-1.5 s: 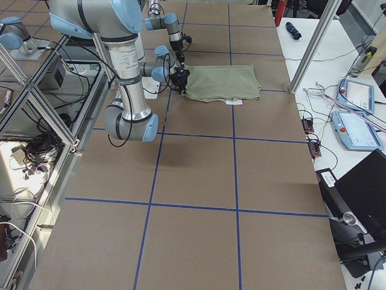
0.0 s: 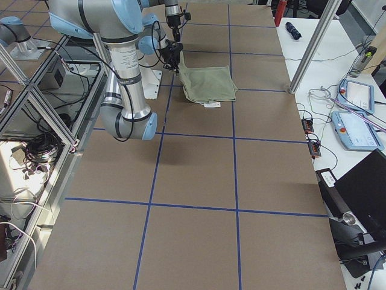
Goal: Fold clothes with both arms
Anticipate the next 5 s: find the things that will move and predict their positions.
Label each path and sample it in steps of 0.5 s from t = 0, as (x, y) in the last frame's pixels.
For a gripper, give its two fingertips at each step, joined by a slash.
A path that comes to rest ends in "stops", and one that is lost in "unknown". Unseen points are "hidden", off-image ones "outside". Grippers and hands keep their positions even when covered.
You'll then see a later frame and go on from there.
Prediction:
olive green shirt: (206, 83) (210, 84) (215, 85) (218, 86) stops
robot's left gripper: (182, 51)/(182, 51) (206, 52)/(206, 52) (217, 60)/(217, 61) (223, 61)/(223, 61) (223, 58)/(224, 62) (224, 53)/(223, 59) stops
robot's right gripper: (182, 73)/(181, 74) (207, 80)/(206, 81) (224, 86)/(223, 87) (231, 87)/(230, 88) (235, 85)/(233, 89) (232, 77)/(229, 87) (219, 81)/(218, 89) (222, 85)/(221, 93) (239, 89)/(238, 96) (252, 93)/(252, 100) (246, 80)/(245, 89)

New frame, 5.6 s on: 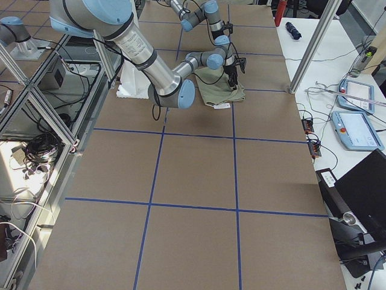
robot's left gripper: (224, 53)/(223, 58) (223, 53)/(223, 59) (223, 53)/(223, 59) (223, 53)/(223, 59) (223, 60)/(226, 65) (226, 65)/(230, 69) (226, 67)/(230, 70) (228, 70)/(231, 72) (230, 71)/(230, 71) (230, 68)/(230, 68) (231, 67)/(231, 67)
robot's right gripper: (237, 84)/(235, 90) (238, 88)/(237, 88) (244, 91)/(244, 91) (247, 86)/(246, 91) (248, 73)/(247, 83) (249, 73)/(248, 83) (249, 75)/(248, 85) stops

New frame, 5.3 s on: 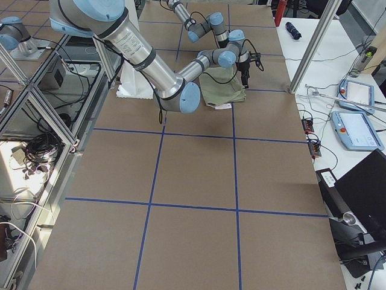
robot's left gripper: (233, 59)/(233, 62) (235, 28)/(232, 35) (230, 9)/(227, 15) (223, 5)/(220, 10) (215, 2)/(213, 6) outside/(210, 1) outside stops
robot's right gripper: (248, 80)/(248, 90) (257, 93)/(260, 103) (260, 137)/(265, 153) (244, 175)/(248, 194) (238, 180)/(241, 199) (229, 180)/(231, 199) (226, 182)/(228, 201) stops

